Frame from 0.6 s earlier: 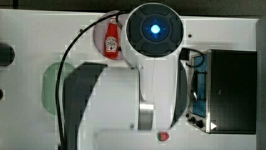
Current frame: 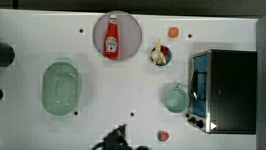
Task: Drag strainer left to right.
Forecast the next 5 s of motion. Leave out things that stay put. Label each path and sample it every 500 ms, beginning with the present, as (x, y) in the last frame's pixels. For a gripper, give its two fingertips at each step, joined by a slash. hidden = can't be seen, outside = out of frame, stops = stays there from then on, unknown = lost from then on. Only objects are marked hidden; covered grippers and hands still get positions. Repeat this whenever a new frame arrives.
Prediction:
green oval strainer: (61, 89) (61, 89) (61, 89) (61, 89) (61, 89) (66, 91) (71, 93) (80, 91) (94, 92) (105, 90) (120, 88)
gripper: outside/(124, 135) (99, 116)/(76, 97) (65, 114)/(51, 97) (58, 109)/(53, 90) (75, 101)/(73, 85) (78, 100)/(77, 83) (85, 103)/(84, 86) (93, 96)/(93, 79) (108, 98)/(108, 81) (118, 96)/(119, 80) (133, 94)/(133, 78)

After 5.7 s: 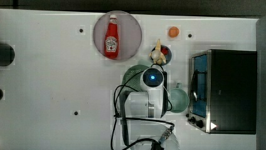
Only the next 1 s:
green oval strainer: (140, 91) (146, 92) (146, 92)
gripper: (149, 98)/(150, 81) (156, 97)/(154, 81) (149, 98)/(143, 81)

